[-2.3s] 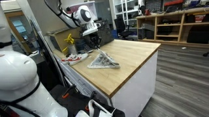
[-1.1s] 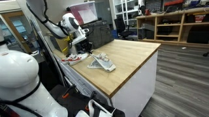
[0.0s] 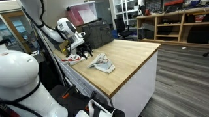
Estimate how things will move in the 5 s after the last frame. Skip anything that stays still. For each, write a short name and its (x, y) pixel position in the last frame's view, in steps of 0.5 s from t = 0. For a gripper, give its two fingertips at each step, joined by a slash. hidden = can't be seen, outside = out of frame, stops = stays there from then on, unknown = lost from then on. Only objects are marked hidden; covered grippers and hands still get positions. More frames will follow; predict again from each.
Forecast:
gripper: (92, 56)/(87, 58) (100, 53)/(92, 56) (108, 56)/(101, 58) (114, 60)/(108, 61) (116, 66)/(111, 64) (115, 66)/(111, 63) (116, 66)/(113, 62) (118, 67)/(113, 62) (117, 67)/(113, 62) (116, 66)/(113, 60) (118, 66)/(114, 60)

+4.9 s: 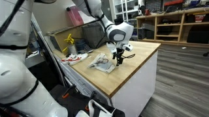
white printed cloth: (102, 63) (102, 63) (102, 63) (102, 63) (102, 63) (102, 63) (102, 63) (101, 63) (100, 62) (99, 62) (98, 61)
gripper: (118, 66)/(114, 59) (118, 66)/(114, 60) (118, 67)/(114, 60) (117, 67)/(113, 60) (115, 68)/(111, 61) (113, 70)/(110, 62) (113, 69)/(109, 62) (111, 68)/(109, 63) (110, 66)/(109, 66) (108, 62)/(107, 62) (103, 56)/(103, 56)

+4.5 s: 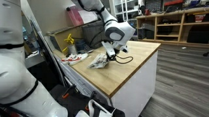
white printed cloth: (99, 61) (98, 61) (98, 61) (98, 61) (98, 61) (98, 61) (99, 61) (102, 62) (105, 64) (108, 65) (107, 65)
gripper: (107, 62)/(107, 61) (103, 56)/(103, 55) (102, 57)/(102, 56) (102, 57)/(102, 56) (102, 56)/(101, 56) (101, 56)/(100, 55) (105, 54)/(105, 54) (106, 55)/(106, 55) (118, 61)/(118, 61) (119, 61)/(118, 60) (113, 56)/(113, 55)

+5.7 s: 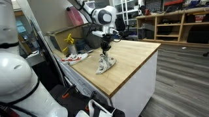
gripper: (104, 55)/(104, 55) (101, 56)/(101, 56) (104, 55)/(103, 55) (106, 55)/(106, 55) (107, 55)/(106, 51) (108, 45)/(108, 38) (107, 45)/(105, 38) (106, 56)/(104, 52) (108, 59)/(108, 59) (109, 62)/(109, 62) (109, 61)/(109, 61)

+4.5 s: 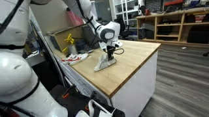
gripper: (109, 62)/(109, 62) (109, 61)/(109, 61) (106, 57)/(106, 57) (103, 54)/(103, 54) (105, 57)/(105, 57) (105, 58)/(105, 57) (106, 57)/(105, 53) (105, 62)/(103, 56) (101, 68)/(101, 63) (102, 64)/(102, 62) (103, 66)/(103, 65)

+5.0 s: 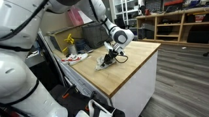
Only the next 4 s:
gripper: (103, 66)/(103, 65) (104, 68)/(104, 67) (107, 68)/(105, 64) (109, 58)/(108, 50) (111, 55)/(110, 47) (110, 47)/(107, 40) (111, 37)/(105, 32) (108, 29)/(101, 25) (102, 25)/(93, 21)

